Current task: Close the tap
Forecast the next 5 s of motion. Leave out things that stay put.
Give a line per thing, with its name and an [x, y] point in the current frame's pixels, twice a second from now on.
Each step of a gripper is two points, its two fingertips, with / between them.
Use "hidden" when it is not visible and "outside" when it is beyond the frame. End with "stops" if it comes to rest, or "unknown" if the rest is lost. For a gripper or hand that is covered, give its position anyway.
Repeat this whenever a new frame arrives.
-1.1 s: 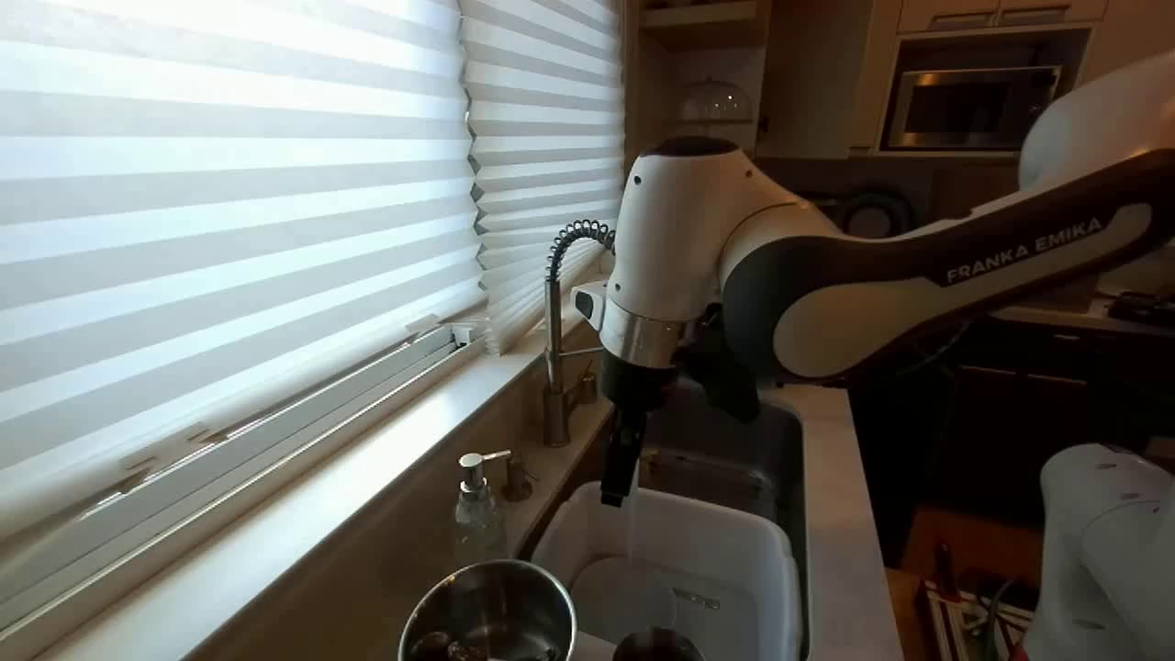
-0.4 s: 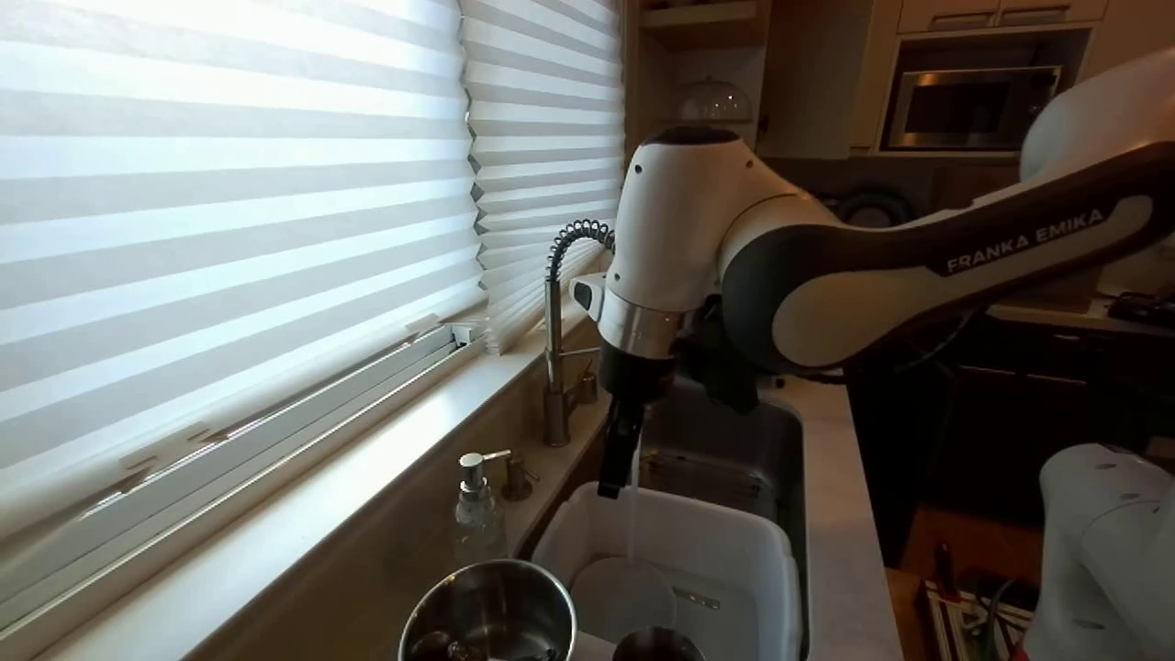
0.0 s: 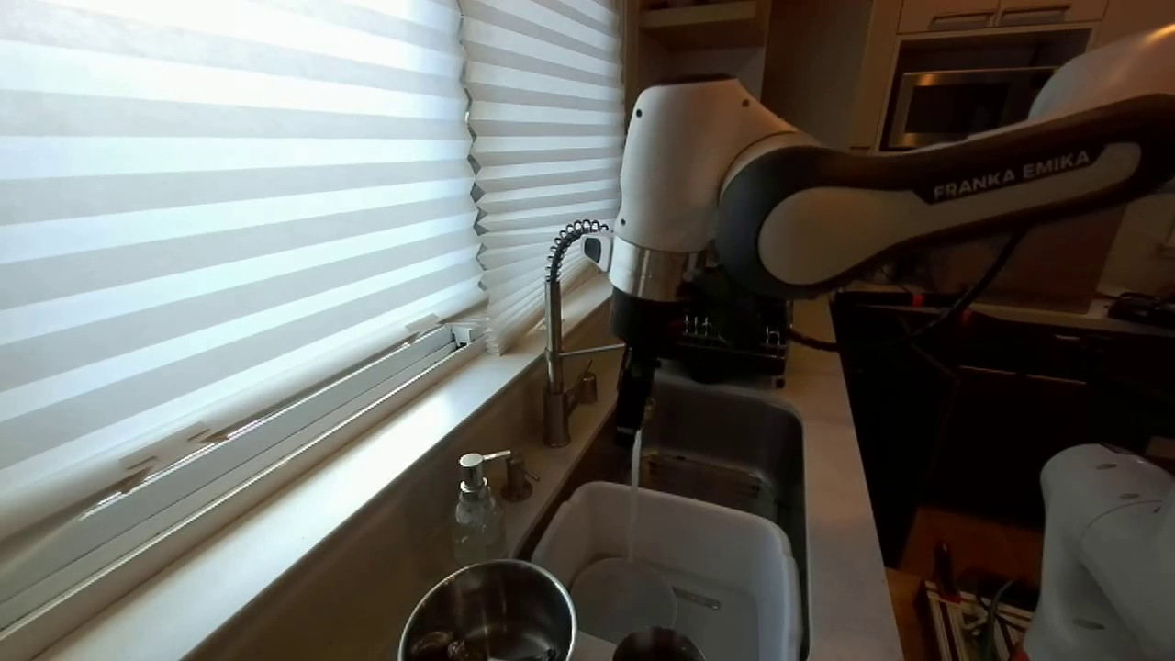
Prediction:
gripper: [633, 392]/[625, 440] [681, 359]/[679, 399] [712, 335]/[717, 366] [733, 349]/[741, 375] [736, 361]/[746, 386] [736, 361]/[746, 385] [736, 367]/[747, 390] [723, 370]/[741, 382] [702, 371]/[719, 379] [689, 367]/[702, 379] [650, 368]/[652, 383]

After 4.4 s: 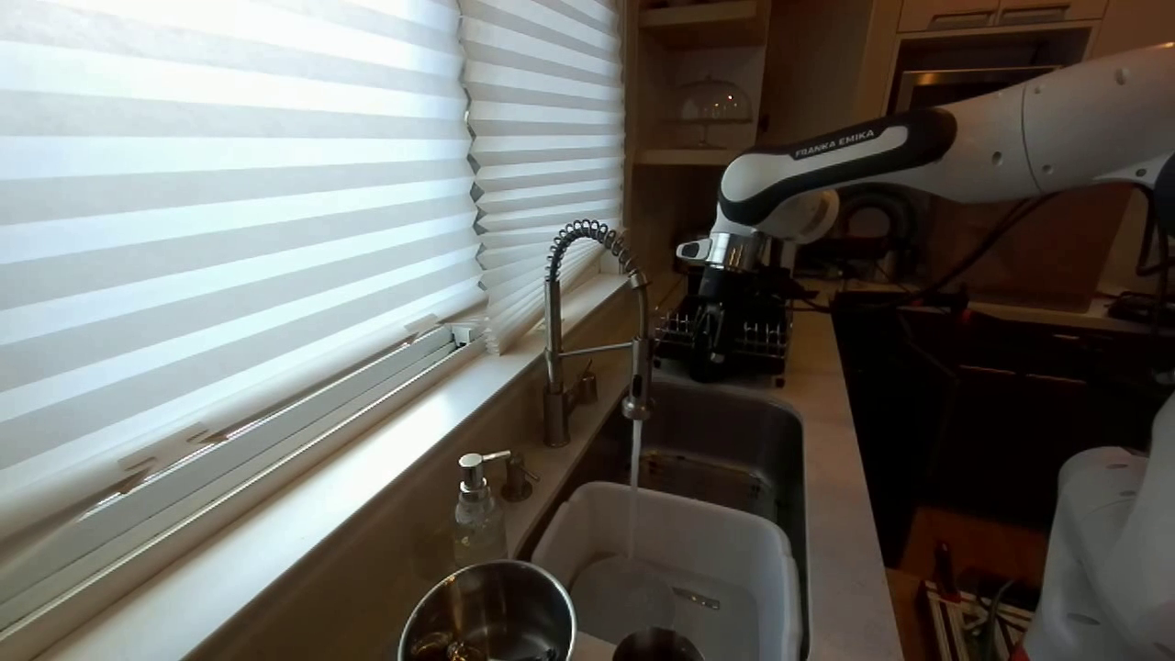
gripper: [696, 368]/[711, 378] [659, 366]/[663, 382] [620, 366]/[621, 378] [605, 363]/[605, 371] [587, 366]/[588, 372] [584, 367]/[586, 371] [583, 370]/[583, 372] [583, 372]/[584, 372] [591, 362]/[593, 365] [639, 335]/[645, 342] [691, 325]/[702, 326]

